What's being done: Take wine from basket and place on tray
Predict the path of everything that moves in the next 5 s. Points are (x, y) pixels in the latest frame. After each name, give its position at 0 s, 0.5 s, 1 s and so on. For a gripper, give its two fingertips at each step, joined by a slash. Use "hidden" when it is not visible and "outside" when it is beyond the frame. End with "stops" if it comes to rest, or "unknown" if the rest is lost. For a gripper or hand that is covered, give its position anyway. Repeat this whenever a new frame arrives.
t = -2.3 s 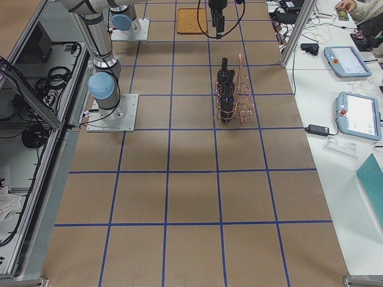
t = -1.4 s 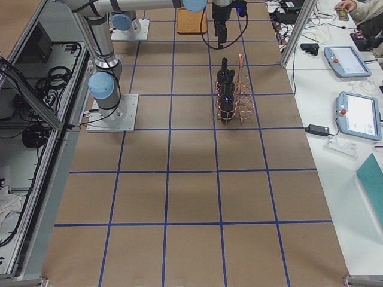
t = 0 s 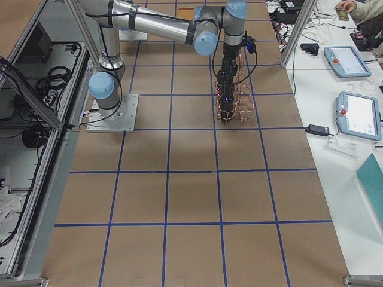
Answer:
dark wine bottle: (227, 91) (227, 91) (228, 90) (227, 84) (212, 61) (198, 38) (195, 34) (198, 40) (199, 44) stops
robot's right gripper: (227, 70)/(230, 79) (230, 74)/(232, 80) (231, 76)/(232, 80) (235, 68)/(236, 73) (220, 37)/(221, 41) (198, 12)/(197, 15) (199, 14)/(198, 17) (201, 23)/(201, 27) (202, 28)/(202, 31) (201, 29)/(201, 32) (205, 21)/(205, 29)

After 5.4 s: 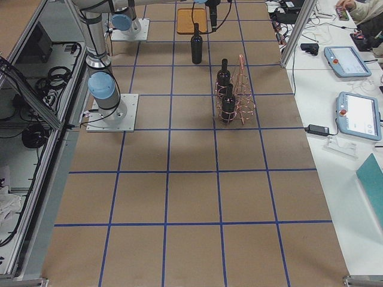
dark wine bottle: (197, 47) (197, 47) (197, 47) (197, 47) (197, 47) (197, 47) (197, 47) (197, 47) (197, 45) (197, 40) (197, 36)
robot's left gripper: outside outside outside outside outside outside (201, 3)/(205, 10) (199, 17)/(201, 26) (199, 24)/(200, 31) (196, 28)/(196, 31) (197, 19)/(197, 22)
robot's right gripper: (213, 21)/(213, 31) (209, 27)/(210, 36) (207, 31)/(210, 41) (207, 32)/(210, 43) (207, 32)/(210, 43) (206, 33)/(209, 44) stops

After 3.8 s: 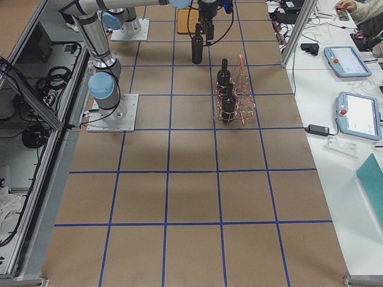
dark wine bottle: (197, 47) (197, 42) (197, 38) (196, 30) (193, 18) (190, 7) stops
robot's left gripper: (199, 21)/(201, 30) (197, 27)/(198, 32) (197, 24)/(197, 27) (195, 4)/(195, 7) outside outside outside outside outside outside outside

